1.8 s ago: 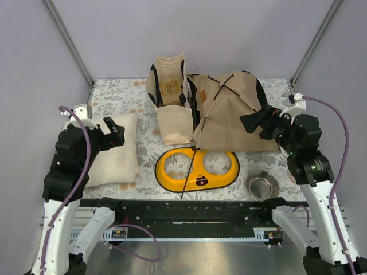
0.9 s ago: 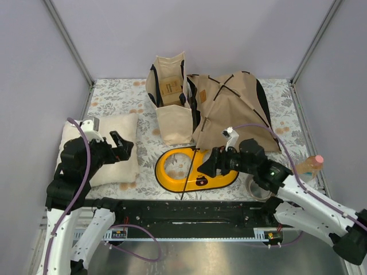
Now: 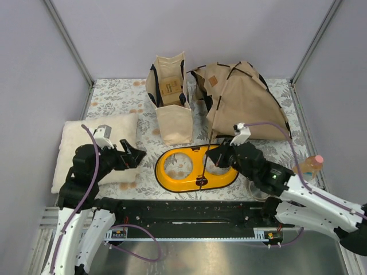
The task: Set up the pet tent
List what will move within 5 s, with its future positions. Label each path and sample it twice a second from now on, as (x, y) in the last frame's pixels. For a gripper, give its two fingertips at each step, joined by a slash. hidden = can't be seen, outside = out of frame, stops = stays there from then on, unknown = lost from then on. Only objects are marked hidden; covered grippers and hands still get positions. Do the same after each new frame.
tan pet tent with black poles: (241, 103) (244, 102) (251, 107) (257, 109) (262, 111) (261, 110) (259, 109) (258, 107) stops
robot's left gripper: (128, 153)/(145, 151) (156, 153)/(167, 152) (162, 145)/(176, 145) (161, 141)/(176, 141) (162, 140)/(177, 139) (162, 140)/(178, 140) (172, 142)/(186, 146) (184, 151)/(195, 157) (200, 165)/(209, 174) (213, 167)/(217, 171) (217, 171)/(217, 171)
robot's right gripper: (207, 152)/(207, 152) (221, 143)/(221, 143) (213, 172)/(224, 172) (219, 173)/(231, 172) (243, 164)/(259, 168) (247, 173)/(249, 174) (234, 157)/(235, 157) (219, 148)/(219, 148) (214, 143)/(214, 143) (214, 144)/(214, 144) (209, 146)/(222, 150)

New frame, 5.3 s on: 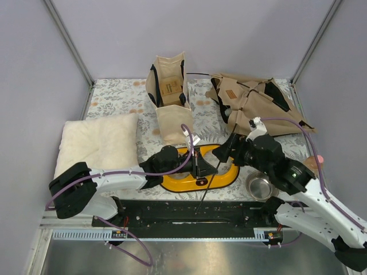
robot's left gripper: (218, 171)/(218, 171) (220, 168)/(220, 168) (221, 166)/(221, 166) (220, 149)/(230, 157) (200, 137)/(214, 142) (219, 145)/(229, 151) (232, 137)/(242, 142) (239, 133)/(247, 136) (242, 136)/(242, 136) (241, 135)/(244, 136) (245, 135)/(245, 135)
robot's right gripper: (213, 151)/(228, 153) (209, 185)/(218, 182) (207, 180)/(208, 180) (211, 181)/(211, 181) (209, 173)/(209, 173) (207, 167)/(207, 167) (206, 163)/(206, 163) stops

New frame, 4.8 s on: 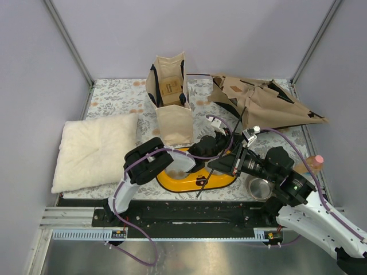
tan pet tent with black poles: (264, 103) (262, 103) (259, 103) (257, 104) (255, 104) (255, 102) (257, 101) (256, 100) (255, 100) stops
robot's left gripper: (243, 134)/(245, 135) (242, 138)/(242, 138) (233, 140)/(234, 140) (225, 147)/(225, 147) (220, 153)/(220, 153) (226, 154)/(226, 154) (230, 154)/(230, 154) (224, 154)/(224, 154) (220, 158)/(220, 158) (216, 161)/(216, 161) (215, 162)/(215, 162)
robot's right gripper: (208, 164)/(208, 164) (209, 164)/(209, 164) (220, 167)/(220, 167) (225, 159)/(225, 159) (222, 151)/(222, 151) (225, 146)/(225, 146) (226, 142)/(226, 142) (214, 139)/(214, 139) (208, 135)/(208, 135) (206, 133)/(206, 133) (206, 130)/(206, 130)

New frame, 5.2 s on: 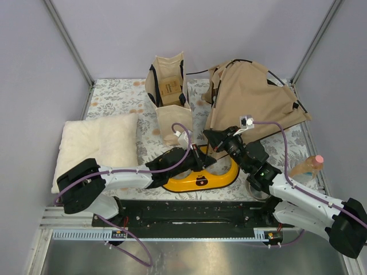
robot's left gripper: (215, 162)/(216, 162) (218, 162)/(218, 162) (222, 166)/(222, 166) (221, 167)/(221, 167) (221, 167)/(221, 167) (221, 167)/(221, 167) (218, 164)/(218, 164) (219, 163)/(219, 163) stops
robot's right gripper: (206, 129)/(206, 129) (209, 130)/(209, 130) (215, 136)/(218, 136) (212, 150)/(220, 147) (211, 159)/(216, 157) (212, 158)/(212, 158) (215, 153)/(215, 153) (216, 148)/(216, 148) (218, 144)/(218, 144) (219, 141)/(219, 141) (219, 139)/(219, 139)

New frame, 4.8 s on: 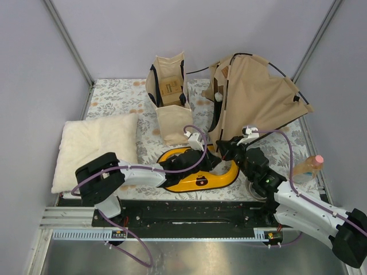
robot's left gripper: (220, 162)/(220, 162) (222, 162)/(222, 162) (222, 162)/(222, 162) (221, 163)/(221, 163) (218, 165)/(218, 165) (216, 165)/(216, 165) (216, 165)/(216, 165) (215, 166)/(215, 166) (215, 165)/(215, 165) (214, 174)/(217, 175) (208, 174)/(215, 176)
robot's right gripper: (219, 140)/(219, 140) (220, 138)/(220, 138) (222, 139)/(222, 139) (222, 141)/(222, 141) (219, 145)/(219, 145) (216, 145)/(216, 145) (218, 145)/(218, 145) (215, 149)/(215, 149) (215, 150)/(215, 150) (218, 148)/(218, 148) (223, 150)/(223, 150)

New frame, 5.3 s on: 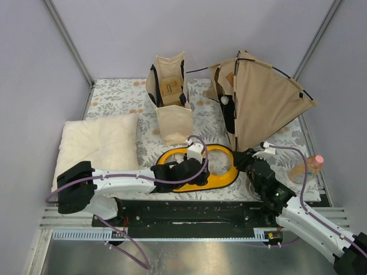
tan pet tent with black poles: (259, 96) (259, 95) (259, 95) (259, 95) (259, 95) (259, 95) (259, 95) (259, 95) (261, 93) (264, 92) (266, 84)
cream canvas tote bag: (171, 100) (171, 100) (171, 100) (171, 100) (169, 99) (157, 92) stops
robot's left gripper: (200, 169)/(209, 172) (186, 151)/(198, 153) (152, 125)/(169, 122) (187, 130)/(200, 137) (203, 137)/(217, 141) (172, 126)/(187, 124) (186, 132)/(199, 133) (174, 133)/(188, 135) (166, 139)/(180, 140) (163, 139)/(178, 141) (161, 139)/(176, 141)
robot's right gripper: (234, 152)/(237, 153) (239, 147)/(252, 152) (234, 139)/(248, 142) (231, 142)/(246, 143) (238, 146)/(253, 148) (232, 142)/(247, 144) (225, 84)/(243, 86) (227, 83)/(242, 83) (236, 83)/(238, 83) (248, 76)/(248, 76) (260, 64)/(260, 64)

